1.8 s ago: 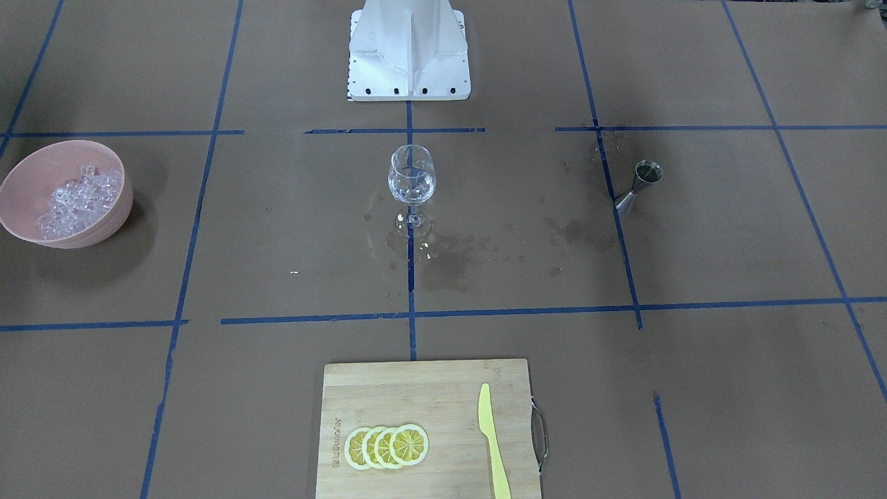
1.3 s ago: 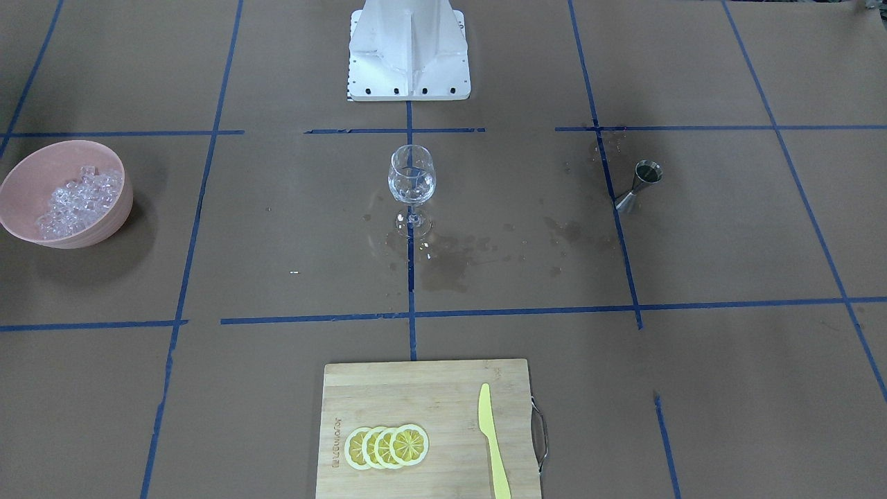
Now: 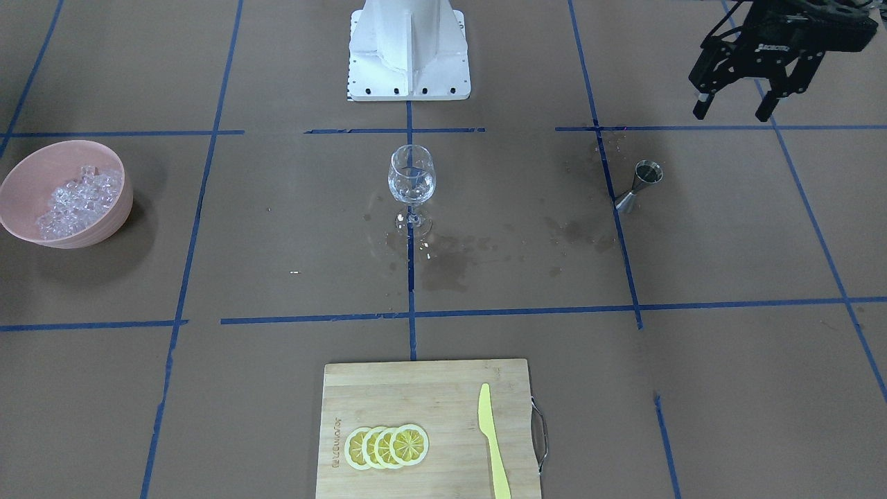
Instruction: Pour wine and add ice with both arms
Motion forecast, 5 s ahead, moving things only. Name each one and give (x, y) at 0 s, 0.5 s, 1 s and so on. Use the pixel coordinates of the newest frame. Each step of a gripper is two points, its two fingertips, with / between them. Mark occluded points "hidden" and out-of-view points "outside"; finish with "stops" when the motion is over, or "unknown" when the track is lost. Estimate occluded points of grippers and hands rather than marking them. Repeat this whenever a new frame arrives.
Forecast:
robot's left gripper: (759, 121)/(701, 118) (667, 118)/(618, 119) (645, 112)/(599, 116) (654, 128)/(610, 134) (647, 153)/(604, 159) (638, 167)/(594, 173) (651, 175)/(608, 183) (660, 183)/(618, 192) (657, 191)/(616, 199) (657, 195)/(622, 202) (656, 198)/(627, 204)

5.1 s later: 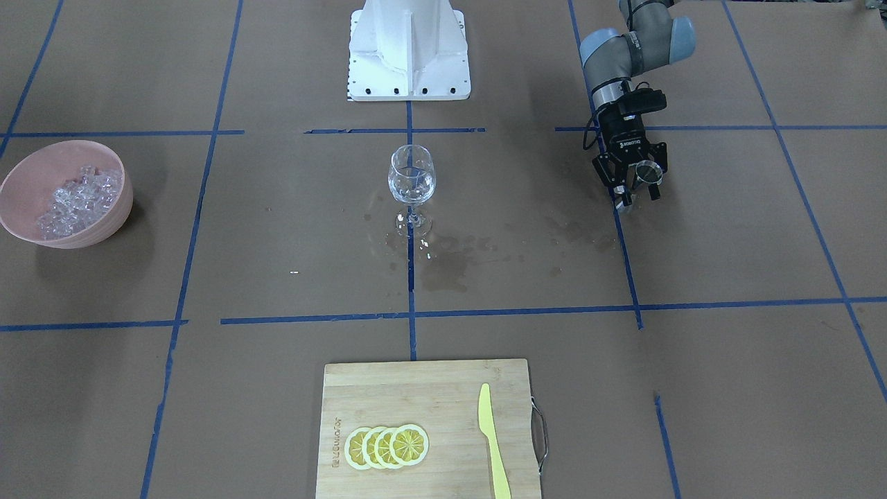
steel jigger: (639, 186) (640, 185) (639, 181) (638, 175) (638, 170) (639, 165) (635, 163) (617, 163) (574, 167) (543, 164) (518, 159)
robot's left gripper: (656, 199)/(628, 205) (649, 203)/(636, 206) (646, 202)/(636, 204) (643, 195)/(634, 197) (656, 197)/(646, 199) (642, 190)/(631, 190) (648, 189)/(635, 190) (628, 190)/(614, 191) (581, 196)/(568, 196) (544, 198)/(530, 197) (517, 191)/(504, 190)

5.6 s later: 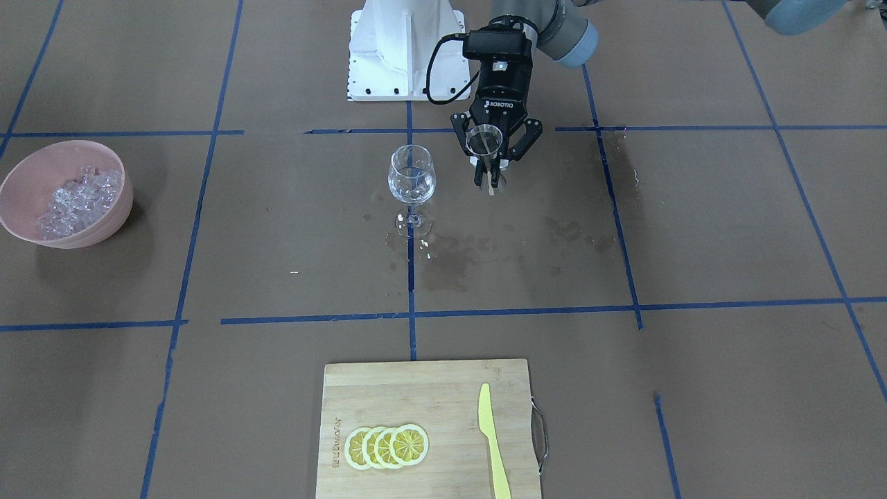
steel jigger: (489, 154) (478, 152) (466, 151) (460, 150) stops
robot's left gripper: (492, 185)/(480, 184) (475, 177)/(463, 175) (467, 175)/(455, 174) (462, 177)/(451, 176) (466, 174)/(456, 174) (469, 174)/(460, 175) (466, 172)/(457, 175) (464, 171)/(457, 174) (462, 168)/(456, 172) stops

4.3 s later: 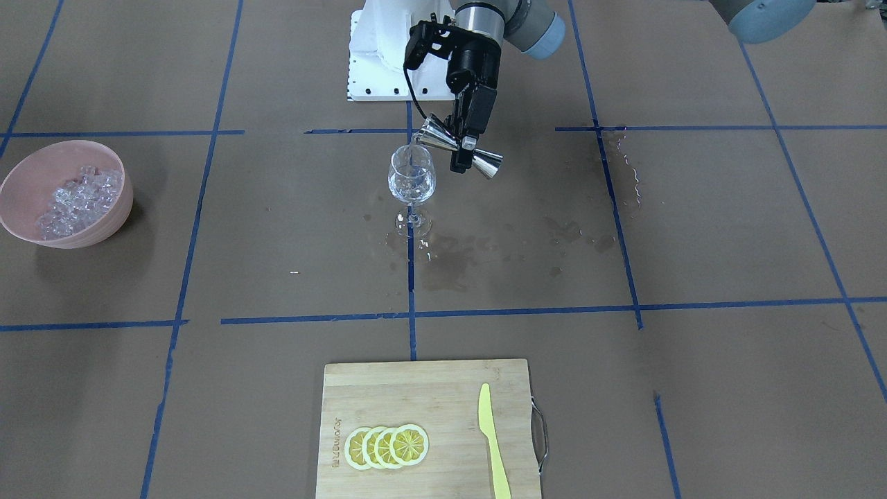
steel jigger: (460, 146) (460, 144) (460, 143) (460, 141) (464, 135) (468, 129) (472, 122) (477, 116) (482, 110) (501, 120) (521, 131)
robot's left gripper: (464, 167)/(459, 171) (464, 164)/(461, 169) (464, 164)/(462, 168) (464, 162)/(462, 167) (460, 157)/(457, 162) (465, 147)/(456, 150) (480, 150)/(468, 151) (481, 145)/(468, 144) (485, 139)/(472, 137) (497, 146)/(484, 143) (519, 162)/(506, 159)
robot's right gripper: outside outside outside outside outside outside outside outside (38, 179)/outside (62, 183)/(3, 184) (74, 188)/(16, 190)

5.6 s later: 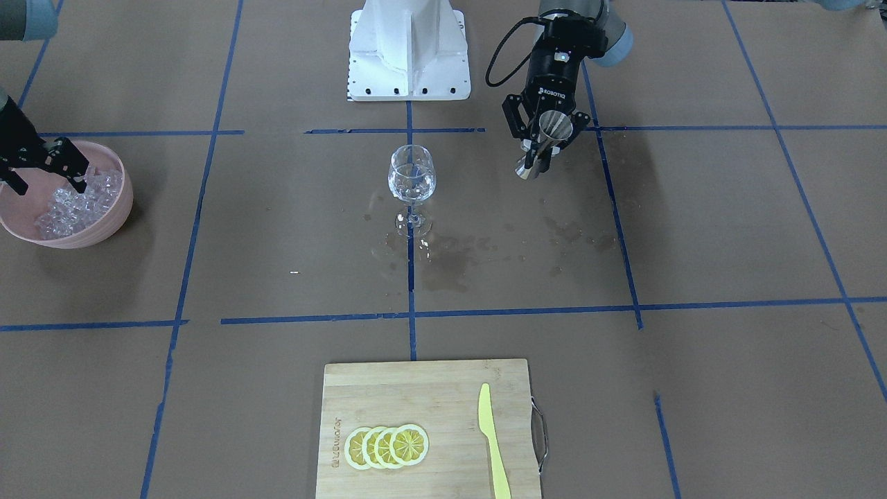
steel jigger: (543, 143) (566, 146) (574, 149) (580, 151) (585, 153) (588, 157) (618, 163) (644, 174) (659, 183) stops
clear ice cube: (68, 193) (68, 193) (67, 194) (66, 195) (66, 196) (71, 187) (81, 178) (98, 173) (115, 171) (125, 166) (140, 158)
robot's left gripper: (543, 170)/(531, 167) (563, 174)/(551, 171) (569, 177)/(558, 174) (579, 179)/(567, 177) (584, 180)/(572, 178) (584, 183)/(573, 180) (615, 188)/(604, 187) (644, 197)/(634, 197) (662, 207)/(653, 207) (667, 210)/(658, 210) (654, 207)/(645, 207)
robot's right gripper: (83, 192)/(29, 193) (85, 194)/(37, 196) (84, 199)/(43, 200) (81, 201)/(50, 201) (75, 199)/(63, 199) (80, 189)/(68, 190) (91, 178)/(79, 179) (108, 174)/(96, 175) (126, 173)/(114, 175) (136, 168)/(125, 169) (165, 167)/(153, 169)

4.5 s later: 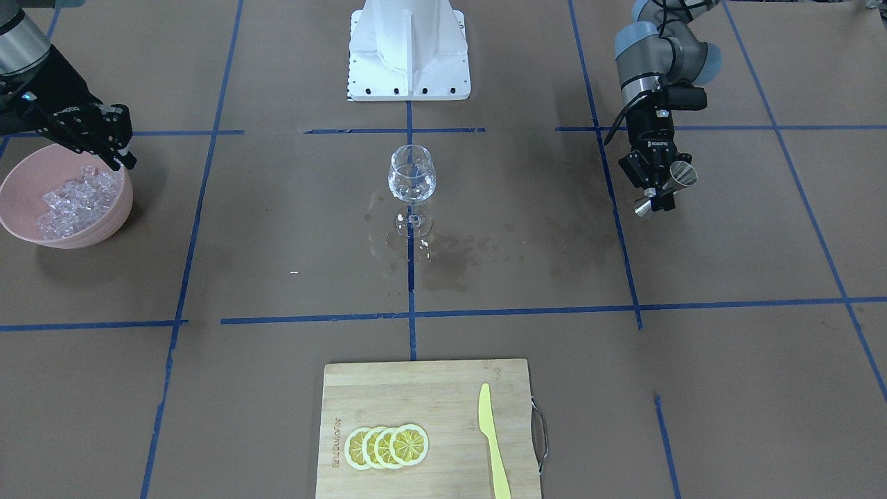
steel jigger: (667, 187) (660, 187) (654, 187) (648, 188) stops
clear ice cube: (123, 166) (139, 159) (154, 151) (168, 145) (175, 143) (182, 141) (195, 138) (209, 136) (227, 135) (257, 139) (286, 143)
robot's left gripper: (668, 210)/(658, 210) (656, 207)/(646, 208) (650, 206)/(641, 207) (651, 207)/(642, 208) (652, 208)/(642, 209) (655, 208)/(640, 209) (657, 207)/(637, 208) (662, 199)/(619, 201) (664, 188)/(619, 189) (649, 171)/(605, 172) (637, 142)/(593, 142)
robot's right gripper: (134, 168)/(122, 170) (162, 166)/(151, 168) (177, 159)/(166, 161) (179, 144)/(168, 148) (186, 141)/(175, 145) (192, 140)/(181, 144) (203, 137)/(192, 142) (226, 133)/(215, 137) (234, 132)/(223, 137) (255, 134)/(245, 139) (289, 140)/(277, 145)

